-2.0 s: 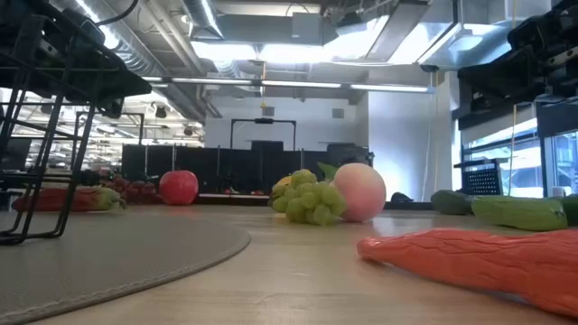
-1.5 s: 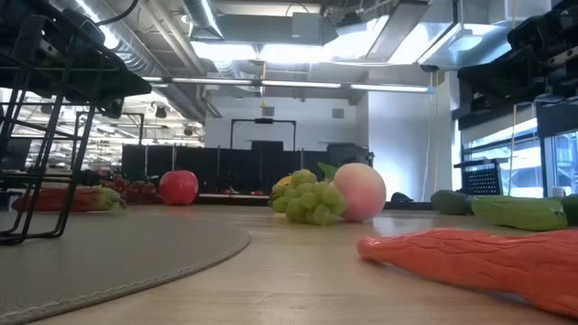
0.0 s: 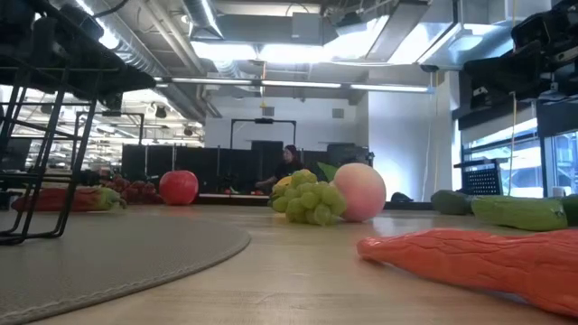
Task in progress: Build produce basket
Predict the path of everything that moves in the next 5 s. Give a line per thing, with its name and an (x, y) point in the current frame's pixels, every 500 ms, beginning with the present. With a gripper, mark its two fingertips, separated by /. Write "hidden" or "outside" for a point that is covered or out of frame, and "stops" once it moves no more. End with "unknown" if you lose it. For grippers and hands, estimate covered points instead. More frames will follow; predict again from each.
robot's left gripper: (152, 77)/(150, 75) (157, 22)/(156, 20) (152, 81)/(152, 79) (152, 95)/(154, 93) (169, 100)/(171, 99) (171, 120)/(174, 119) (178, 137)/(180, 136) (183, 135)/(185, 134) (184, 135)/(187, 134) (172, 138)/(180, 136) (180, 150)/(188, 148)
robot's right gripper: (465, 69)/(465, 69) (466, 64)/(466, 64) (466, 64)/(466, 64) (466, 63)/(466, 63) (453, 71)/(453, 71) (448, 75)/(448, 75) stops

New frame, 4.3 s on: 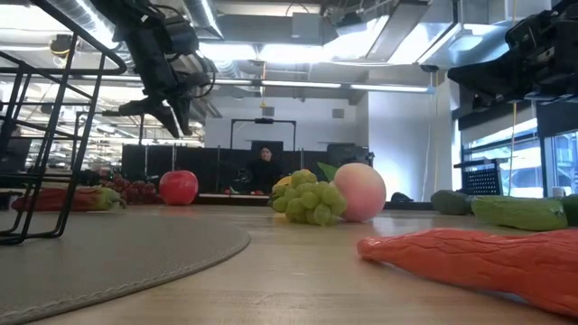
robot's left gripper: (180, 136)/(186, 133) (177, 142)/(185, 140) (180, 155)/(187, 155) (181, 155)/(188, 155) (182, 155)/(188, 154) (185, 153)/(191, 153) (177, 163)/(185, 163) stops

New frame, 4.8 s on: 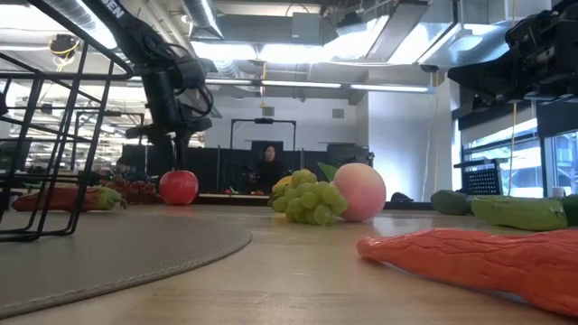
robot's left gripper: (176, 164)/(183, 164) (175, 166)/(182, 165) (178, 165)/(183, 165) (178, 165)/(182, 165) (179, 165)/(183, 165) (178, 167)/(182, 167) (178, 167)/(182, 167) (180, 167)/(180, 167) (179, 167)/(179, 167) (182, 157)/(182, 157) (175, 124)/(175, 124)
robot's right gripper: (448, 75)/(448, 75) (448, 75)/(448, 75) (448, 75)/(448, 75) (448, 75)/(448, 75) (448, 75)/(448, 75) (448, 75)/(448, 75) (448, 75)/(448, 75) (448, 75)/(448, 75) (448, 75)/(448, 75) (455, 50)/(455, 50) (451, 36)/(451, 36)

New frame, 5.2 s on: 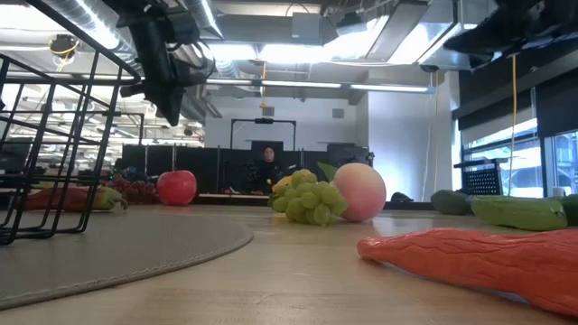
robot's left gripper: (176, 124)/(176, 124) (178, 124)/(178, 124) (183, 123)/(183, 123) (184, 123)/(184, 123) (184, 123)/(184, 123) (188, 122)/(188, 122) (180, 132)/(187, 130) (174, 159)/(183, 158) (177, 165)/(185, 165) stops
robot's right gripper: (442, 49)/(442, 49) (425, 75)/(425, 75) (403, 94)/(403, 94) (384, 85)/(384, 85) stops

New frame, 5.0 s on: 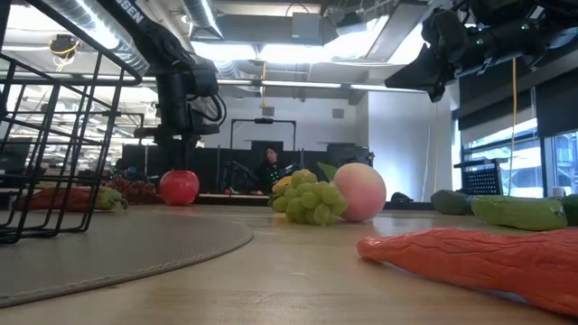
red apple: (180, 188) (181, 188) (181, 188) (182, 188) (185, 179) (179, 145) (172, 104) (164, 64) (134, 28) (94, 0) (20, 0)
robot's left gripper: (178, 169)/(185, 169) (181, 169)/(182, 169) (181, 169)/(181, 169) (181, 169)/(181, 169) (183, 163)/(183, 163) (183, 125)/(183, 125) (169, 83)/(169, 83) (155, 39)/(155, 39) outside outside outside
robot's right gripper: (384, 85)/(384, 85) (384, 85)/(384, 85) (384, 85)/(384, 85) (384, 85)/(384, 85) (384, 85)/(384, 85) (384, 85)/(384, 85) (384, 85)/(384, 85) (384, 79)/(384, 79) (383, 16)/(383, 16) outside outside

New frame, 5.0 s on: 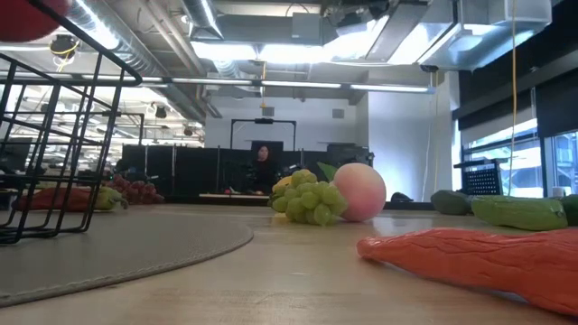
red apple: (20, 0) (12, 49) (5, 97) (3, 150) (0, 173) stops
robot's left gripper: outside outside outside outside outside outside outside outside (154, 42)/(160, 35) (130, 76)/(138, 73) (119, 85)/(126, 83)

